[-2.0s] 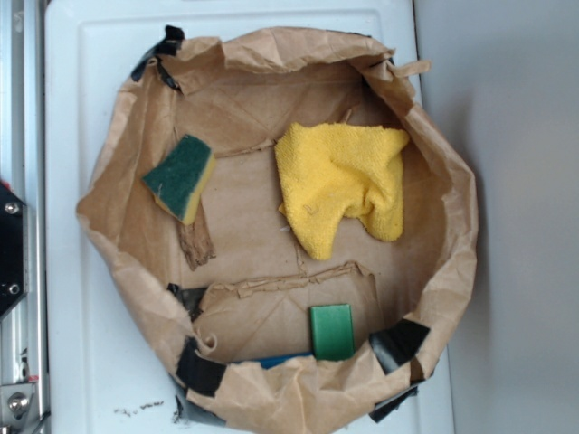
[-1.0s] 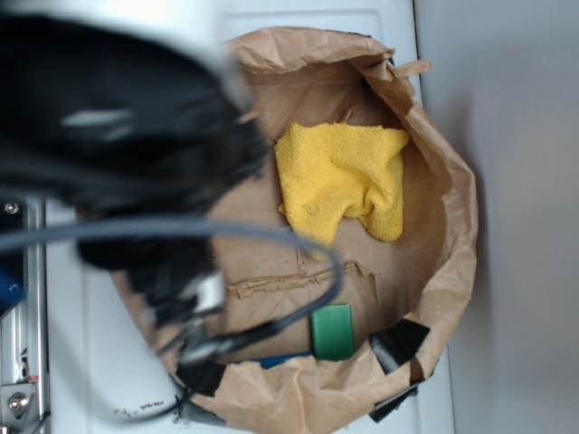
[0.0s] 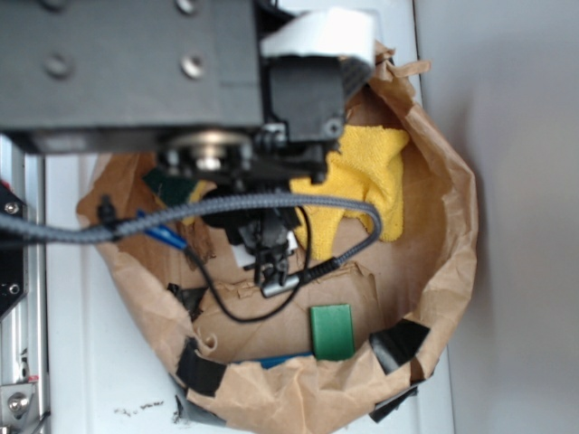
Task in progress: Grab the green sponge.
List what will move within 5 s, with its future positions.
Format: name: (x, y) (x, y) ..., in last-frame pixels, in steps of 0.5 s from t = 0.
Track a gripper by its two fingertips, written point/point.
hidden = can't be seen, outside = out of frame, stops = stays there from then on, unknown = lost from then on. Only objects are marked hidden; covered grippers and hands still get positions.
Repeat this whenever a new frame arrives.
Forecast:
black robot gripper: (264, 240)/(248, 145) (260, 232)/(252, 148) (259, 228)/(255, 152) (258, 226)/(257, 156) (253, 201)/(262, 140) (249, 196)/(261, 133) (263, 199)/(270, 113) (233, 198)/(233, 111) (189, 204)/(188, 116) (191, 206)/(189, 117) (203, 215)/(192, 122)

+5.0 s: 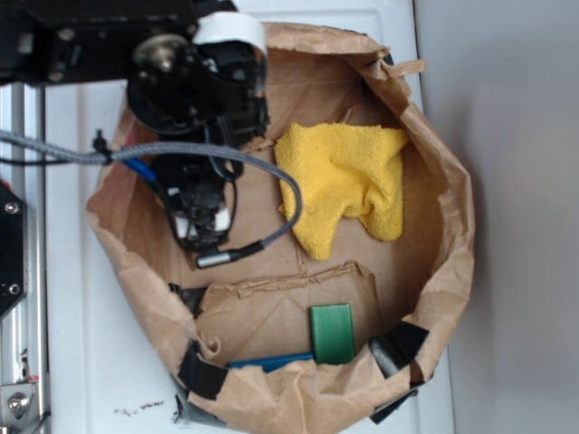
green and yellow sponge: hidden (179, 179) (179, 179) (174, 175) (166, 175) (184, 205) (252, 206) (252, 206) (256, 209) (266, 217) (277, 231)
black robot gripper: (203, 215)/(192, 122) (233, 223)/(211, 134) (242, 201)/(215, 128) (224, 190)/(201, 127) (208, 178)/(193, 136) (216, 207)/(206, 164) (226, 210)/(220, 163) (201, 229)/(202, 148) (203, 243)/(208, 158) (213, 253)/(219, 181) (231, 246)/(235, 203)

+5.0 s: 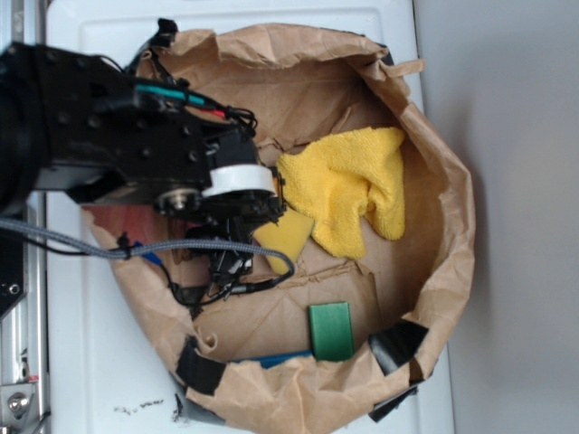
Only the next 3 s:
black robot gripper: (231, 246)/(235, 203) (248, 248)/(253, 205) (243, 246)/(249, 199) (244, 261)/(254, 173) (243, 255)/(273, 179) (247, 248)/(280, 189) (255, 250)/(287, 201)

